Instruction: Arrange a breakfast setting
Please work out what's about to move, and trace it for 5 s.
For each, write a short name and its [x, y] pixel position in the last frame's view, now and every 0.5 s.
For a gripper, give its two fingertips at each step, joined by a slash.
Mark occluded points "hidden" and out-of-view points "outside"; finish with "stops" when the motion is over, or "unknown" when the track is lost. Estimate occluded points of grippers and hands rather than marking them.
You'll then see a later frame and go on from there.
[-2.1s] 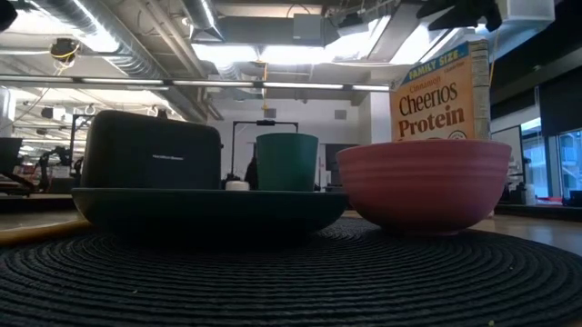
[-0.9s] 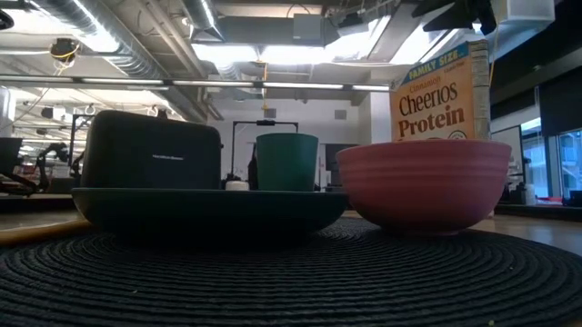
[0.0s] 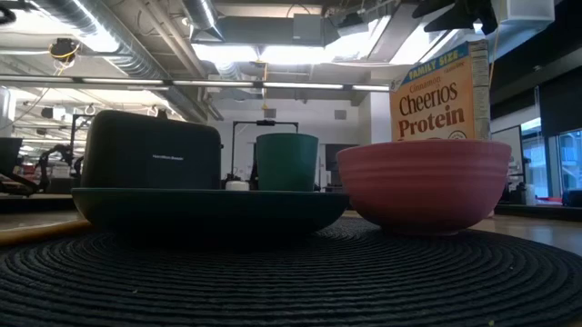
robot's right gripper: [413, 19]/[424, 31] outside/[416, 13] outside outside outside outside outside outside outside outside outside/[347, 2]

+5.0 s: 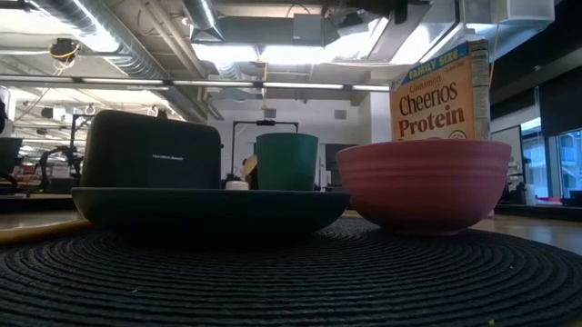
red apple: hidden [287, 22] [262, 65] [258, 96] [253, 126] [249, 156] stops
robot's left gripper: outside outside [275, 17]/[275, 16] [278, 84]/[276, 82] [283, 116]/[279, 103] outside outside [302, 3]/outside [301, 8]/outside [300, 11]/outside [300, 12]/outside
robot's right gripper: outside/[347, 4] outside outside/[371, 14] outside/[371, 22] outside/[387, 26] [441, 5]/[445, 49] outside outside outside outside outside

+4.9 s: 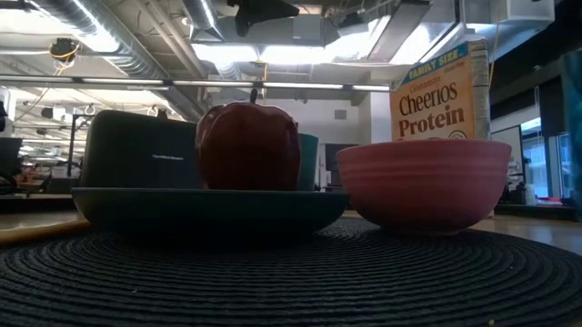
translucent blue glass: [578, 127] [573, 144] stops
robot's left gripper: [300, 11]/outside [299, 13]/outside [297, 19]/[301, 2] outside outside outside [193, 20]/[193, 20] [159, 31]/[158, 31] [152, 56]/[152, 56] [147, 98]/[147, 98] [145, 104]/[145, 103]
robot's right gripper: outside outside outside [539, 34]/[548, 54] outside outside outside [481, 14]/[481, 14] [477, 49]/[477, 49] [472, 75]/[472, 75] [474, 76]/[474, 76]

